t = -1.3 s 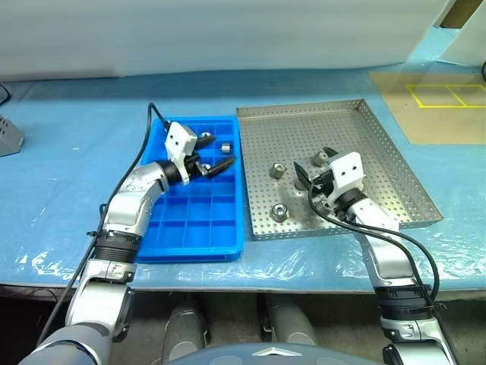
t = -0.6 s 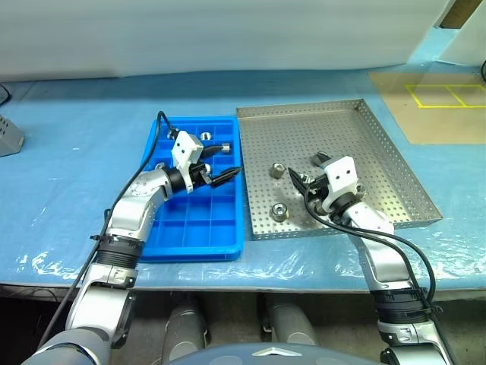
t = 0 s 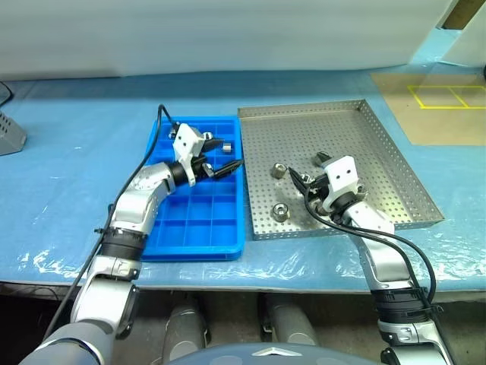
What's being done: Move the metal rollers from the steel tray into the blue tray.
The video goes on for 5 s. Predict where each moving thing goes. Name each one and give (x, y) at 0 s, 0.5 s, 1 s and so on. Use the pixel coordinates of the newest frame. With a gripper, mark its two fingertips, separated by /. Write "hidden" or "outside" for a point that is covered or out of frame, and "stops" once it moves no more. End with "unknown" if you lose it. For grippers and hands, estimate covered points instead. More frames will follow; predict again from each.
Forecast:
metal roller: (279, 170) (267, 169) (256, 168) (244, 167) (244, 167) (245, 167) (246, 171) (206, 150) (164, 198) (160, 192) (167, 202)
metal roller: (280, 212) (271, 211) (261, 209) (251, 208) (252, 207) (253, 207) (250, 207) (251, 207) (285, 210) (294, 214) (294, 214)
metal roller: (304, 181) (292, 179) (280, 176) (268, 174) (269, 174) (270, 173) (267, 173) (267, 173) hidden hidden hidden
metal roller: (323, 207) (313, 202) (303, 198) (292, 194) (293, 193) (293, 192) (290, 192) (292, 192) (328, 208) hidden hidden
metal roller: (359, 191) (346, 185) (333, 179) (319, 174) (319, 174) (319, 173) (316, 173) (317, 173) hidden (377, 198) (377, 198)
metal roller: (320, 158) (308, 155) (295, 152) (282, 149) (282, 148) (282, 148) (279, 148) (280, 148) (327, 158) (341, 163) (341, 163)
left gripper: (224, 141)/(244, 161) (237, 147)/(251, 166) (250, 153)/(258, 170) (256, 160)/(260, 176) (252, 165)/(251, 179) (251, 165)/(246, 179) (253, 169)/(248, 180) (207, 144)/(207, 159) (165, 191)/(167, 208) (161, 186)/(165, 202) (172, 177)/(178, 195)
right gripper: (317, 153)/(289, 167) (333, 158)/(302, 171) (348, 163)/(315, 174) (361, 170)/(325, 178) (360, 170)/(324, 178) (358, 171)/(323, 180) (354, 167)/(320, 178) (317, 143)/(289, 163) (237, 157)/(226, 186) (229, 165)/(221, 195) (238, 159)/(229, 187)

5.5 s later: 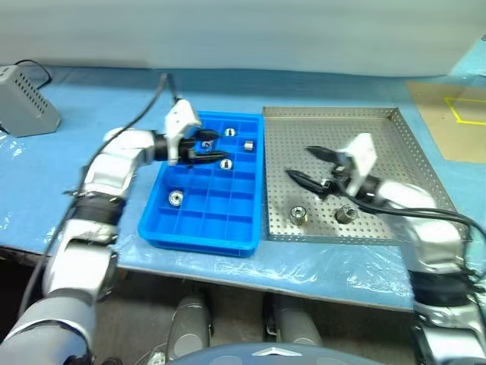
metal roller: (176, 198) hidden hidden (127, 225) (124, 226) hidden (163, 203) (177, 197) (181, 195) (180, 196) hidden
metal roller: (298, 215) (274, 208) (264, 207) (256, 206) (253, 205) (246, 175) (193, 167) (186, 168) (197, 169) (201, 175) hidden
metal roller: (323, 186) (296, 177) (284, 175) (275, 174) (270, 173) (271, 173) hidden hidden hidden hidden (319, 185)
metal roller: (345, 214) (319, 201) (308, 197) (299, 194) (294, 193) (294, 192) (324, 203) hidden hidden (346, 215) (344, 212)
metal roller: hidden (350, 184) (337, 179) (325, 175) (320, 173) (321, 173) hidden (393, 206) (393, 205) (390, 203) hidden
metal roller: hidden (313, 154) (300, 151) (289, 149) (283, 148) (284, 148) (319, 156) (347, 164) (355, 167) (352, 165) (344, 163)
left gripper: (220, 135)/(231, 155) (279, 187)/(272, 208) (277, 194)/(271, 214) (272, 200)/(267, 220) (269, 203)/(264, 220) (262, 170)/(261, 186) (206, 156)/(211, 174) (198, 157)/(204, 171) (205, 159)/(213, 171) (212, 158)/(223, 174) (256, 138)/(268, 158)
right gripper: (306, 148)/(286, 170) (364, 164)/(334, 182) (367, 167)/(336, 184) (364, 170)/(334, 186) (360, 168)/(330, 185) (339, 161)/(313, 180) (265, 153)/(254, 180) (240, 157)/(233, 186) (240, 160)/(234, 189) (250, 160)/(240, 188) (294, 150)/(277, 174)

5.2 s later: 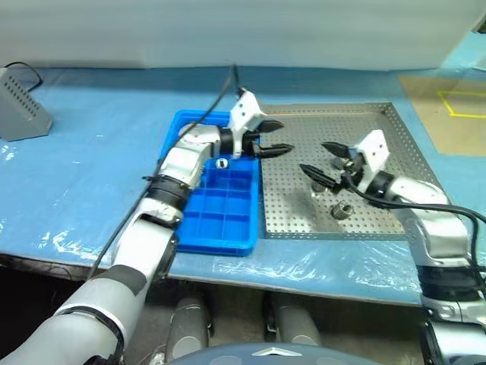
metal roller: hidden (145, 212) (139, 217) (136, 220) (132, 224) (147, 214) (167, 202) hidden (181, 195) (175, 198) hidden
metal roller: hidden (168, 192) (161, 195) (158, 198) (154, 200) (170, 193) (192, 185) (210, 179) (205, 179) stops
metal roller: (319, 185) (290, 173) (283, 171) (279, 169) (275, 167) (248, 164) (216, 162) (192, 177) (196, 210) (190, 227) (194, 223)
metal roller: (342, 211) (314, 198) (308, 194) (304, 192) (300, 190) (315, 198) (335, 207) hidden hidden (343, 214) (345, 213)
metal roller: hidden (344, 180) (336, 176) (331, 174) (327, 172) hidden hidden (396, 205) (388, 202) (382, 198) hidden
metal roller: (340, 162) (307, 151) (299, 148) (294, 147) (289, 146) (309, 152) (334, 159) (358, 167) (353, 166) (346, 163) (346, 163)
left gripper: (284, 125)/(295, 147) (293, 161)/(302, 180) (288, 161)/(295, 178) (284, 163)/(286, 177) (279, 164)/(277, 176) (250, 161)/(253, 174) (217, 159)/(223, 173) (194, 175)/(201, 189) (195, 207)/(201, 223) (189, 195)/(196, 226) (225, 174)/(232, 204)
right gripper: (321, 144)/(299, 165) (355, 162)/(325, 179) (353, 164)/(324, 181) (350, 165)/(322, 182) (348, 166)/(320, 183) (309, 165)/(289, 187) (262, 165)/(252, 193) (230, 166)/(227, 198) (236, 173)/(232, 204) (242, 173)/(238, 203) (318, 175)/(307, 200)

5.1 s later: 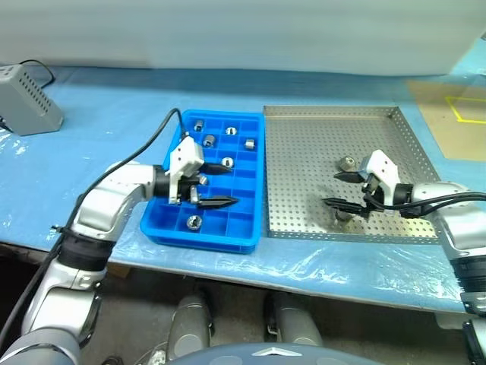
metal roller: (345, 213) (341, 210) (340, 208) (339, 205) (313, 197) (279, 188) (245, 179) (239, 182) stops
metal roller: hidden hidden hidden hidden hidden hidden (383, 200) (377, 197) (371, 193) (372, 193) (364, 193)
metal roller: (346, 163) (341, 162) (338, 161) (336, 160) (339, 161) (343, 162) (348, 163) (341, 161) (335, 159) stops
left gripper: (232, 170)/(239, 200) (248, 168)/(255, 198) (257, 168)/(264, 199) (265, 168)/(273, 200) (247, 167)/(257, 196) (222, 164)/(234, 191) (197, 161)/(210, 186) (217, 161)/(229, 186) (237, 160)/(247, 186) (243, 158)/(252, 184) (240, 161)/(249, 188)
right gripper: (333, 176)/(321, 200) (337, 181)/(326, 202) (337, 190)/(327, 207) (336, 198)/(328, 211) (310, 188)/(302, 203) (276, 176)/(269, 193) (243, 164)/(237, 183) (309, 161)/(297, 181) (372, 163)/(357, 180) (367, 176)/(352, 192) (358, 183)/(346, 199)

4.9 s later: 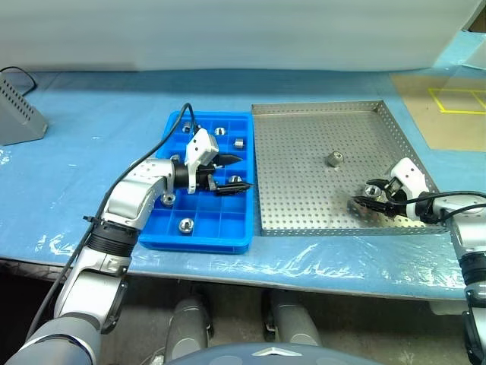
metal roller: (168, 198) (172, 197) (176, 195) (180, 193) (180, 193) (180, 193) (180, 193) hidden hidden hidden hidden
metal roller: (186, 225) (190, 223) (193, 222) (196, 221) (195, 220) (195, 220) (195, 220) (194, 220) stops
metal roller: (235, 181) (239, 181) (244, 181) (248, 181) (247, 181) (247, 181) (246, 181) (245, 180) stops
metal roller: (371, 192) (336, 195) (300, 198) (270, 205) (248, 207) (241, 210) (241, 224) (241, 224) stops
metal roller: (334, 159) (340, 161) (346, 163) (350, 164) (350, 164) (350, 164) (350, 164) (349, 165) (343, 163) stops
left gripper: (243, 159)/(252, 186) (226, 169)/(234, 197) (209, 180)/(217, 209) (199, 195)/(205, 227) (208, 188)/(216, 220) (209, 188)/(217, 218) (208, 187)/(216, 217) (217, 168)/(229, 195) (218, 170)/(229, 196) (216, 174)/(227, 200) (225, 167)/(235, 195)
right gripper: (366, 182)/(352, 198) (327, 186)/(319, 203) (288, 190)/(286, 208) (256, 198)/(259, 216) (234, 201)/(236, 219) (227, 204)/(230, 220) (226, 199)/(229, 225) (307, 135)/(294, 154) (337, 141)/(318, 154) (339, 157)/(329, 168) (336, 159)/(330, 168)

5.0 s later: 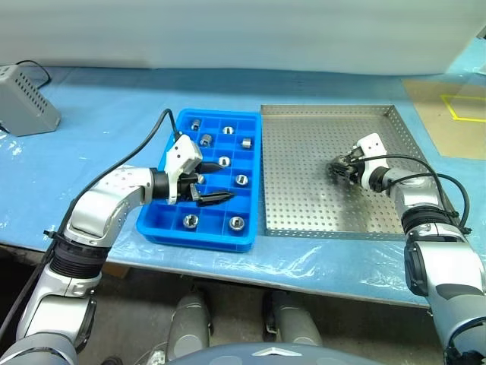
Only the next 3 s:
metal roller: (340, 163) (276, 174) (226, 179) (222, 195) stops
left gripper: (225, 167)/(235, 195) (198, 162)/(210, 188) (178, 170)/(191, 195) (177, 171)/(191, 197) (185, 167)/(200, 191) (196, 159)/(213, 181) (207, 152)/(225, 172)
right gripper: (336, 159)/(330, 168) (272, 167)/(266, 182) (219, 173)/(218, 190) (209, 178)/(207, 200) (226, 172)/(220, 193) (256, 161)/(245, 178) (286, 150)/(269, 163)

